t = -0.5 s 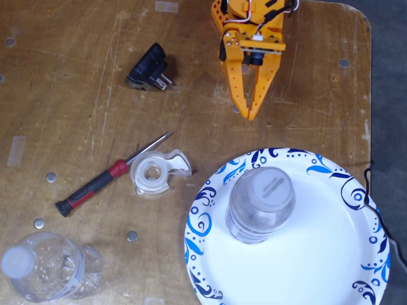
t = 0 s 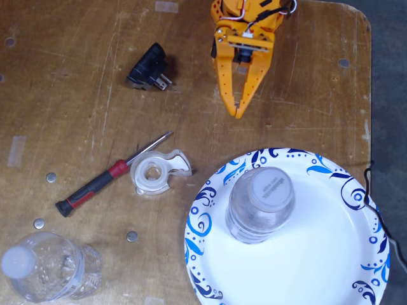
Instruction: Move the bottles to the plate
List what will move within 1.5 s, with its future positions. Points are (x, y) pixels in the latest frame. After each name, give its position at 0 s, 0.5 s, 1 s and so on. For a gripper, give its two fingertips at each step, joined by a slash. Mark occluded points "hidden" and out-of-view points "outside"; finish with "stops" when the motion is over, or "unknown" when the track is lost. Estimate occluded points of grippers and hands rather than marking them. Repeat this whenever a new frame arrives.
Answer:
gripper: (232, 122)/(231, 122) (232, 119)/(231, 119) (192, 106)/(192, 106) (154, 77)/(142, 74)

